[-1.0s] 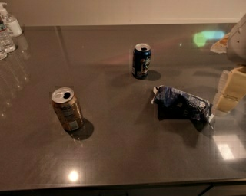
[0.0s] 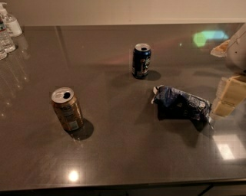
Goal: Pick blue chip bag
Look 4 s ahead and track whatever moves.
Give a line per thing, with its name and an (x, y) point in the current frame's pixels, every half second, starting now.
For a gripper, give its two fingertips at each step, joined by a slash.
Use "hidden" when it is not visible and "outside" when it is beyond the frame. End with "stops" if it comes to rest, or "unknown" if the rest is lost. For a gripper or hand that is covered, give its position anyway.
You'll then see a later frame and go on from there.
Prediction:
blue chip bag: (182, 105) (182, 105) (182, 105) (182, 105) (182, 105) (180, 101) (178, 98) (175, 90) (171, 73)
robot gripper: (211, 54)/(214, 117) (207, 63)/(208, 122) (202, 75)/(202, 129) (197, 83)/(195, 132) (191, 89)/(190, 131) (189, 88)/(188, 119) (186, 87)/(186, 107) (184, 80)/(183, 94) (181, 64)/(181, 78)

